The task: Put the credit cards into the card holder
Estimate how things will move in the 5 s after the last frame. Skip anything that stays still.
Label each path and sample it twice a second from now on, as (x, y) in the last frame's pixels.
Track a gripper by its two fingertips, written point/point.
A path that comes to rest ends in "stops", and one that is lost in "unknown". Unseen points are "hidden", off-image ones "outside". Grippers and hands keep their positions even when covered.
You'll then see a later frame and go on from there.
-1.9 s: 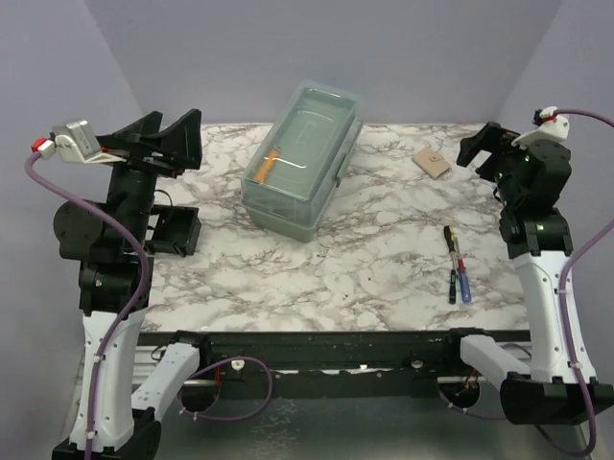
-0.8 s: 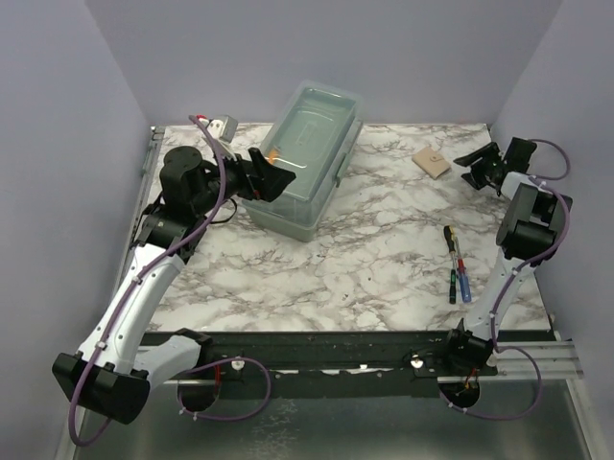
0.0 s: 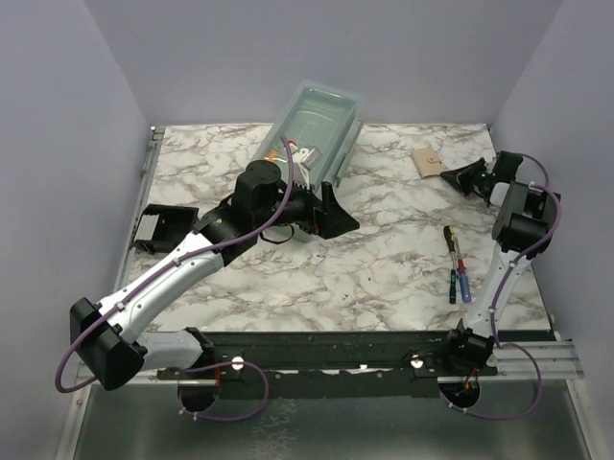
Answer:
tan card holder wallet: (428, 162) (437, 179) (437, 181) (436, 181) (432, 176) (400, 200) (371, 228) (366, 234) (362, 240) (351, 259) (342, 275)
robot's left gripper: (339, 215)/(358, 223) (343, 238)/(364, 239) (348, 251)/(369, 253) (343, 249)/(364, 253) (339, 250)/(360, 255) (340, 248)/(361, 252) (333, 259)/(355, 261) (323, 279)/(346, 276) (323, 275)/(345, 273) (317, 273)/(340, 270) (317, 277)/(333, 273)
robot's right gripper: (441, 175)/(441, 175) (406, 219)/(406, 219) (430, 178)/(442, 195) (441, 170)/(452, 189) (443, 179)/(445, 181) (420, 199)/(420, 199) (375, 246)/(375, 246) (372, 239)/(389, 245) (362, 215)/(378, 218) (336, 255)/(348, 254) (347, 260)/(363, 266)

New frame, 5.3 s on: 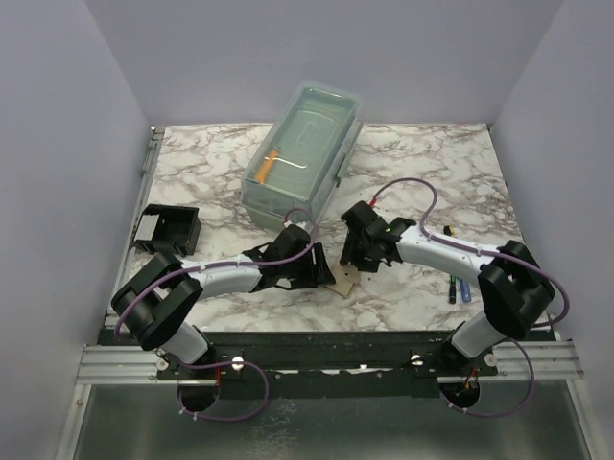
robot's left gripper: (318, 283)/(334, 280) (319, 284)/(332, 281) (322, 282)/(338, 279) (322, 280)/(339, 278) (315, 275)/(339, 272) (315, 274)/(331, 273) (319, 279)/(319, 279) stops
robot's right gripper: (343, 263)/(358, 267) (340, 272)/(355, 275) (350, 273)/(350, 273) (355, 267)/(355, 267) (349, 264)/(349, 264) (348, 266)/(348, 266) (378, 283)/(392, 288) (342, 261)/(366, 265) (339, 277)/(362, 283) (333, 276)/(355, 282) (315, 271)/(330, 277)

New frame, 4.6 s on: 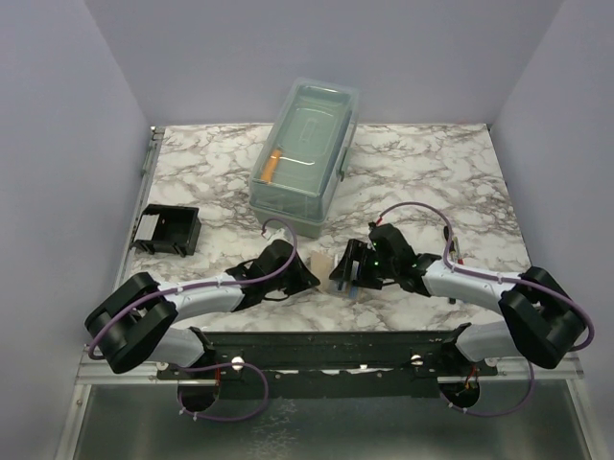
tan card holder wallet: (335, 275) (329, 274) (329, 276) (329, 274) (329, 274) (329, 273) (323, 274) stops
robot's left gripper: (319, 283)/(319, 283) (318, 280)/(318, 280) (310, 283)/(310, 283) (316, 283)/(316, 283) (316, 284)/(316, 284) (317, 284)/(317, 284) (300, 291)/(305, 285) (279, 296)/(292, 284) (301, 278)/(310, 271) (304, 275)/(313, 270) (280, 276)/(299, 267)
robot's right gripper: (330, 276)/(351, 282) (312, 268)/(326, 273) (304, 260)/(318, 266) (322, 271)/(342, 278) (319, 272)/(339, 280) (312, 272)/(326, 278) (308, 272)/(315, 275) (305, 272)/(315, 275) (322, 280)/(327, 281) (345, 281)/(353, 283) (343, 279)/(362, 282)

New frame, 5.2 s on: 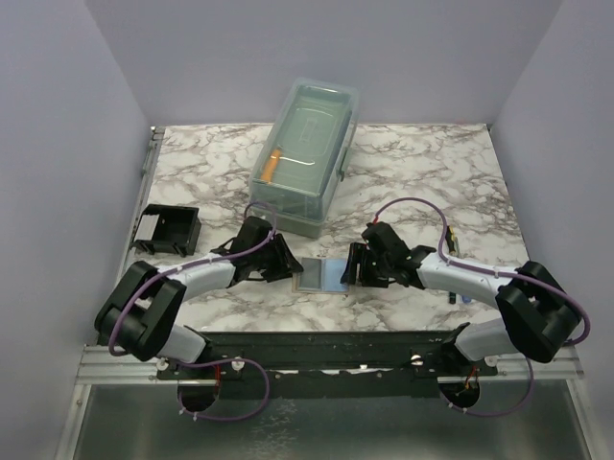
tan card holder wallet: (321, 275) (343, 275) stops
black card tray: (168, 230) (168, 230) (168, 230) (168, 230) (168, 230) (167, 230) (165, 230) (163, 230) (157, 228) stops
robot's left gripper: (293, 274)/(303, 269) (301, 271)/(317, 264) (212, 221)/(235, 205) (140, 220)/(174, 215) (137, 218)/(168, 221) (136, 226)/(163, 229) (138, 227)/(154, 229) (143, 228)/(150, 228) (147, 225)/(148, 225) (158, 227)/(158, 227) (161, 177)/(161, 177)
robot's right gripper: (343, 279)/(363, 282) (354, 273)/(374, 275) (354, 263)/(375, 262) (339, 267)/(356, 263) (335, 271)/(350, 265) stops

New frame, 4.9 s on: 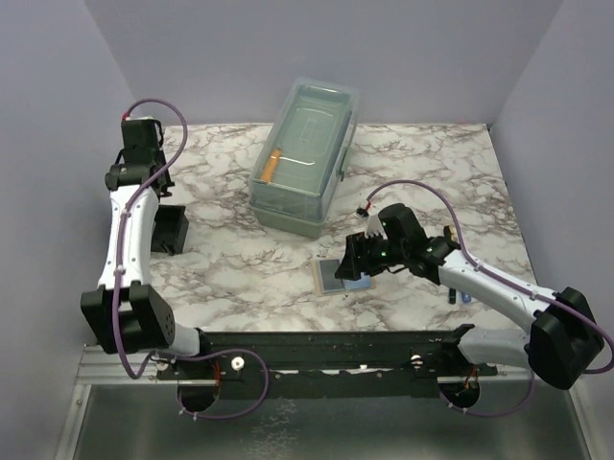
black credit card: hidden (255, 194) (294, 210) (315, 220) (345, 249) (358, 278) (356, 283) (353, 279) (351, 274) stops
robot's left gripper: (156, 185)/(156, 185) (250, 196)/(250, 196) (296, 216)/(296, 216) (308, 221)/(308, 221) (305, 240)/(312, 235) (323, 269)/(330, 267) (319, 279)/(329, 275) stops
robot's right gripper: (336, 274)/(352, 269) (336, 263)/(351, 260) (320, 226)/(324, 227) (321, 220)/(321, 221) (359, 239)/(359, 239) (362, 284)/(362, 284) (360, 282)/(360, 282) (358, 280)/(358, 280) (353, 273)/(353, 273) stops

